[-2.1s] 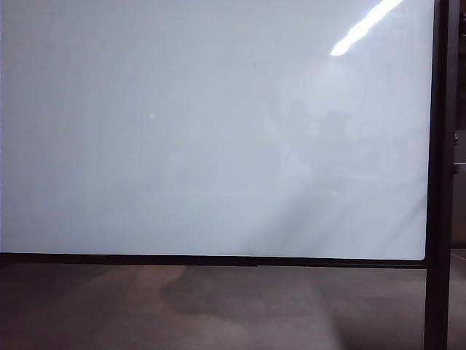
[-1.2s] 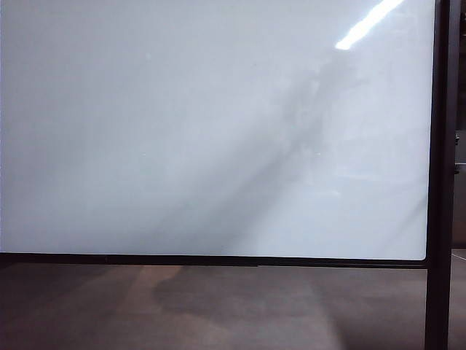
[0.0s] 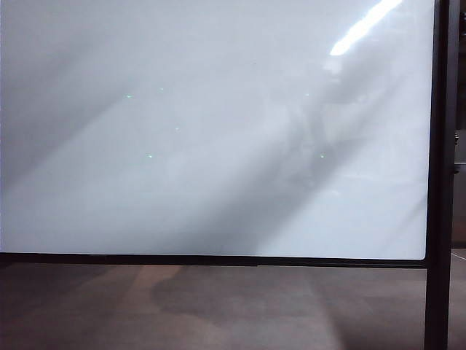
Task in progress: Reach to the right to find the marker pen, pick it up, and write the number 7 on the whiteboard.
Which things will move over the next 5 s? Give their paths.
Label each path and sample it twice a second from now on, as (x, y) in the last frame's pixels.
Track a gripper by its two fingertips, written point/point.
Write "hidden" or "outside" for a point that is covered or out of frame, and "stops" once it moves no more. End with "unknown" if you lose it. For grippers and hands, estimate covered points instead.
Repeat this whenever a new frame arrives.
marker pen: (462, 165) (462, 165) (462, 165) (462, 165) hidden hidden hidden hidden hidden (260, 32) (257, 68)
robot's right gripper: outside outside outside (460, 151)/outside (455, 159)/outside (462, 163)/outside outside outside outside (261, 24)/(266, 26) (259, 64)/(264, 64)

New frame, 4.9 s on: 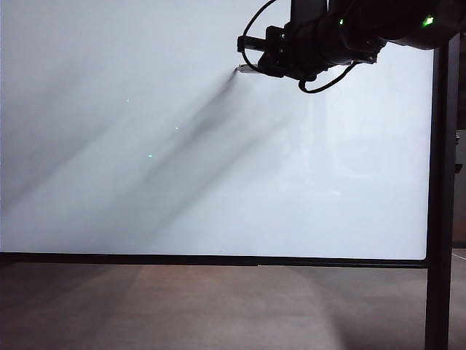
marker pen: (256, 69) (259, 67) (271, 69) (276, 69) (280, 90) (281, 116) (283, 122) (290, 54) hidden hidden hidden
robot's right gripper: (259, 64)/(264, 64) (266, 66)/(271, 67) (280, 70)/(285, 70) (286, 75)/(291, 76) (286, 93)/(291, 93) (286, 117)/(291, 117) (286, 129)/(292, 129) (284, 55)/(289, 55) outside outside outside

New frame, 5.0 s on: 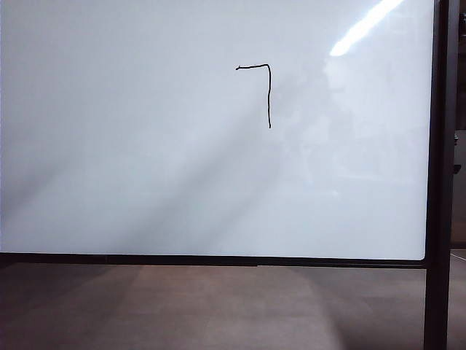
robot's left gripper: outside (55, 51)/(55, 51) (63, 83)/(63, 83) (58, 79)/(58, 79) outside outside outside stops

